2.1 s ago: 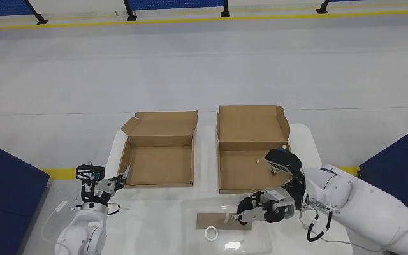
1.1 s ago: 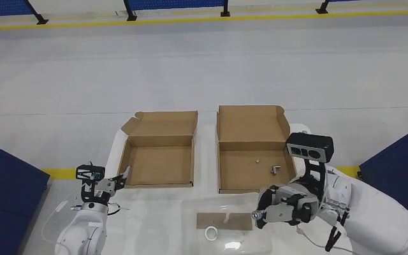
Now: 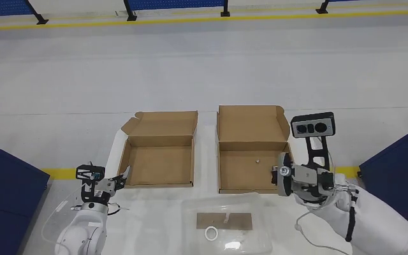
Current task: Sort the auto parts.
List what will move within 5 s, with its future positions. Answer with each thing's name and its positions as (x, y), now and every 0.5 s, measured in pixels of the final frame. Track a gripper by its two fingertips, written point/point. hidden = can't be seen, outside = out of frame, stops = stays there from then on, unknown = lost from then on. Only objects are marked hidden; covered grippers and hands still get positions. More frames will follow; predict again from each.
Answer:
small silver bolt: (285, 171) (280, 162) (275, 154) (274, 155) (280, 157) (280, 160) (290, 160) (289, 159) (297, 165) (288, 164) (264, 167)
robot's right gripper: (290, 172)/(288, 172) (283, 159)/(281, 159) (277, 154)/(276, 155) (257, 162)/(256, 162) (287, 158)/(284, 159) (278, 164)/(276, 164) (298, 161)/(296, 162) (293, 161)/(291, 161) (303, 169)/(301, 169) (300, 165)/(298, 165) (261, 167)/(260, 167)

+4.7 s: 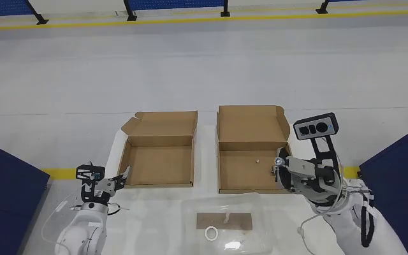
small silver bolt: (279, 162) (254, 170) (249, 168) (263, 170) (267, 164) (263, 160) hidden hidden hidden hidden hidden
robot's right gripper: (283, 163)/(281, 163) (257, 170)/(256, 170) (250, 168)/(250, 168) (264, 170)/(264, 170) (267, 164)/(268, 164) (261, 160)/(262, 160) (263, 163)/(264, 163) (251, 164)/(252, 164) (252, 167)/(253, 167) (251, 169)/(252, 169) (248, 169)/(254, 169)

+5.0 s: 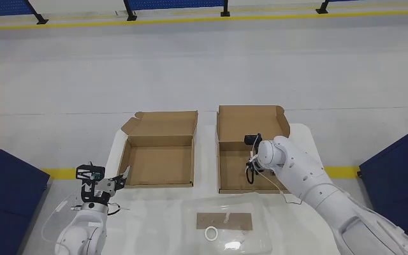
robot's left gripper: (93, 162)/(133, 166) (93, 162)/(133, 166) (93, 162)/(133, 166) (93, 162)/(133, 166) (93, 162)/(133, 166) (93, 162)/(133, 166) (123, 163)/(159, 181) (155, 175)/(179, 211) (175, 188)/(192, 232) (186, 200)/(201, 247) (208, 216)/outside
robot's right gripper: (248, 169)/(254, 169) (239, 164)/(260, 164) (244, 165)/(265, 167) (286, 195)/(279, 186) (299, 204)/(284, 195) stops

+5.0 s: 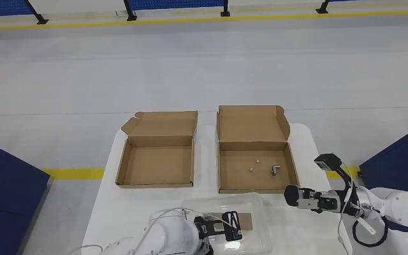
robot's left gripper: (208, 216)/outside (209, 215)/outside (211, 213)/outside (210, 212)/outside (209, 211)/(215, 254) (209, 210)/(216, 252) (208, 219)/(211, 241) (210, 223)/(212, 239) (211, 224)/(213, 237) (212, 227)/(213, 235) (212, 229)/(213, 230)

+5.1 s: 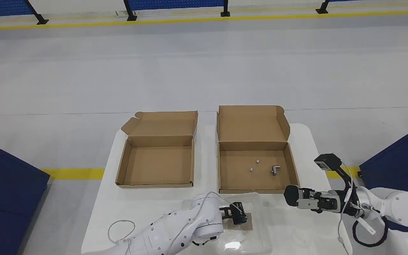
silver metal ring: (213, 232) (221, 231) (226, 229) (230, 228) (231, 227) (226, 224) (220, 221) (206, 211) (194, 204) (182, 196) (172, 192)
robot's left gripper: (213, 228)/(213, 229) (223, 225)/(223, 226) (226, 224)/(226, 226) (236, 221)/(236, 222) (237, 220)/(237, 221) (230, 214)/(230, 215) (227, 212)/(227, 214) (207, 198)/(208, 200) (207, 196)/(208, 198) (184, 181)/(185, 183) (175, 175)/(175, 178)

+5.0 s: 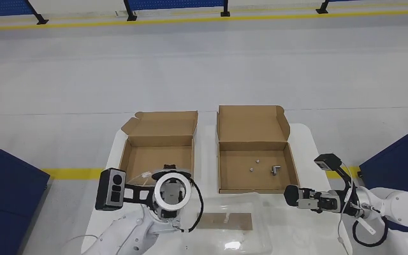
silver metal ring: (172, 192) (159, 196) (157, 201) (144, 201) (144, 201) (174, 198) (181, 188) (190, 177) (196, 171) (200, 159) (198, 161)
robot's left gripper: (175, 175)/(175, 178) (162, 179)/(162, 182) (158, 183)/(159, 186) (163, 189)/(163, 192) (136, 181)/(136, 184) (170, 184)/(170, 187) (160, 180)/(161, 183) (193, 161)/(194, 163) (195, 160)/(195, 162) (198, 151)/(199, 152) (196, 153)/(197, 154)

